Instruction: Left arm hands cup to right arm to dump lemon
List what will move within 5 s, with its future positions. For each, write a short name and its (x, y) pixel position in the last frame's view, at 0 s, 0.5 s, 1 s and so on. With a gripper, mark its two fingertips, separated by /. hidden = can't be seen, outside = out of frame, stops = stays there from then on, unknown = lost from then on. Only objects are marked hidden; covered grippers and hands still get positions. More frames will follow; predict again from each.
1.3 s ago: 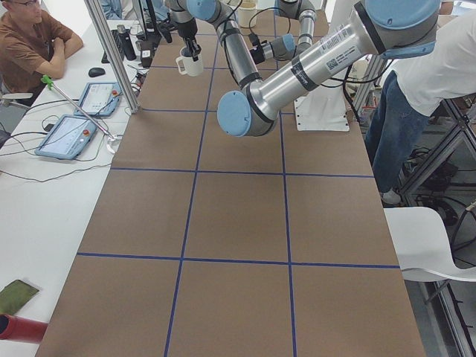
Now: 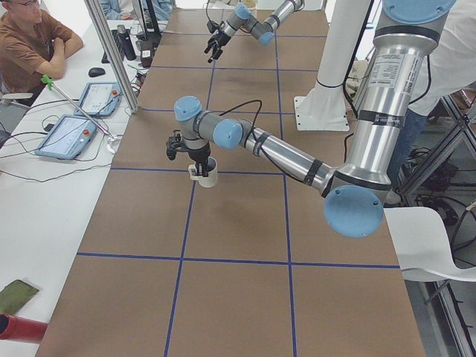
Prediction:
white mug: (206, 173) (208, 183) (209, 193) (211, 198) stops
robot's left gripper: (206, 175)/(206, 174) (210, 192)/(210, 192) (210, 198)/(210, 197) (213, 201)/(213, 199) (212, 203)/(212, 188) (200, 201)/(204, 180) (193, 232)/(196, 208) (194, 245)/(196, 219) (195, 245)/(197, 219) (198, 252)/(199, 226) (209, 254)/(210, 228)
robot's right gripper: (209, 63)/(205, 54) (210, 56)/(207, 48) (212, 53)/(209, 46) (213, 53)/(211, 47) (214, 49)/(212, 43) (216, 35)/(215, 29) (228, 20)/(224, 13) (242, 10)/(238, 4) stops

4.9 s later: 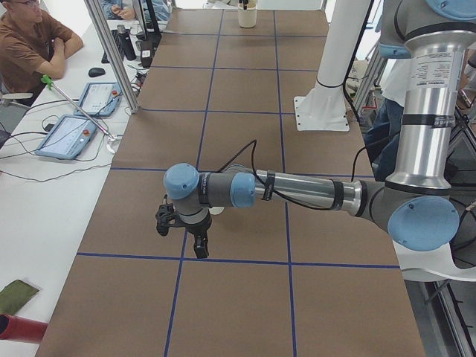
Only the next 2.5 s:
robot's left gripper: (206, 254)/(207, 228) (215, 255)/(218, 229) (215, 254)/(218, 228) (215, 255)/(218, 229) (219, 259)/(222, 233) (222, 260)/(224, 234)

